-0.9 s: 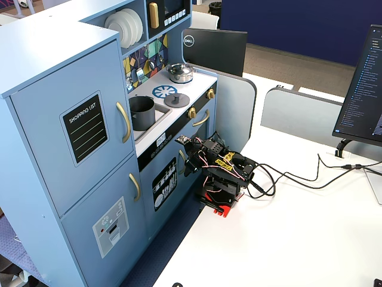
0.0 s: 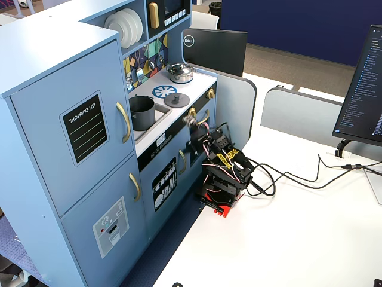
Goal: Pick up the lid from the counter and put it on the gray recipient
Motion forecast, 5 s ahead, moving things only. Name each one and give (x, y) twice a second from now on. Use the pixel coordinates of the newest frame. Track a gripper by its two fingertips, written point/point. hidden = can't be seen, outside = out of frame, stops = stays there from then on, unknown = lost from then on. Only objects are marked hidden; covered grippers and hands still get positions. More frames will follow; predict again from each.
gray round lid: (177, 100) (177, 100) (177, 100) (177, 100) (176, 99) (175, 98) (174, 96) (167, 90) (152, 89) (141, 101) (140, 103)
black robot gripper: (184, 152)/(186, 151) (178, 133)/(181, 131) (173, 113)/(176, 112) (169, 100)/(174, 99) (167, 98)/(175, 96) (168, 96)/(174, 94) (169, 94)/(173, 93) (164, 88)/(167, 86) (149, 87)/(152, 85) (137, 100)/(141, 97) (141, 113)/(146, 110)

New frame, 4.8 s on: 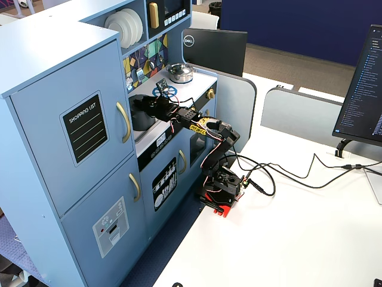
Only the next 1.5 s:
black robot gripper: (134, 102)/(139, 99) (151, 129)/(155, 127) (169, 157)/(172, 155) (180, 173)/(181, 172)

